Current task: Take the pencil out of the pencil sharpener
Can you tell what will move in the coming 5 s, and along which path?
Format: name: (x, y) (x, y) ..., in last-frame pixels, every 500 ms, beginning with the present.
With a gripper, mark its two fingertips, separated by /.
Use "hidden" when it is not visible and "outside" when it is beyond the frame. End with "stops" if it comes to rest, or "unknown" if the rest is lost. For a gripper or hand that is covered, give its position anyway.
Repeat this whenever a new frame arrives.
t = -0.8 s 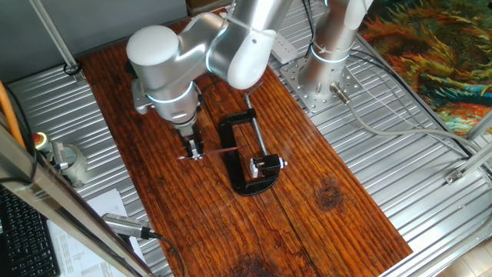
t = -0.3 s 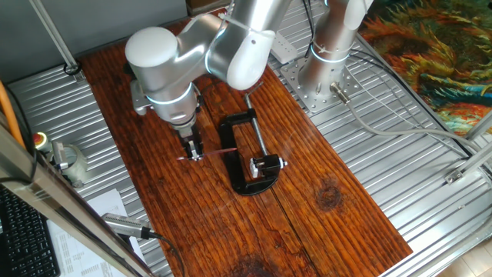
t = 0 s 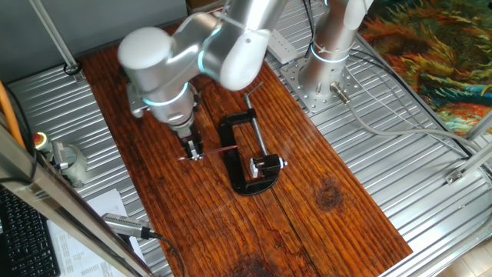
red pencil: (208, 152) (204, 157) (195, 165) (192, 168) stops
gripper: (199, 157)/(199, 155) (196, 161)/(196, 159) (188, 170)/(187, 168) (185, 171)/(185, 169) (183, 173)/(182, 171) (183, 173)/(183, 172) (184, 174)/(184, 173) (184, 175)/(183, 173) (184, 175)/(183, 173) (184, 176)/(183, 171) (181, 170)/(180, 165)

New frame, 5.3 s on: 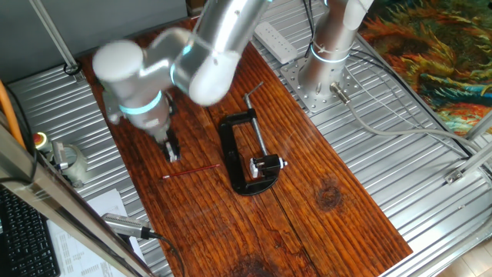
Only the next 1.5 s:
gripper: (178, 160)/(178, 159) (175, 135)/(175, 135) (177, 121)/(177, 121) (176, 121)/(176, 121)

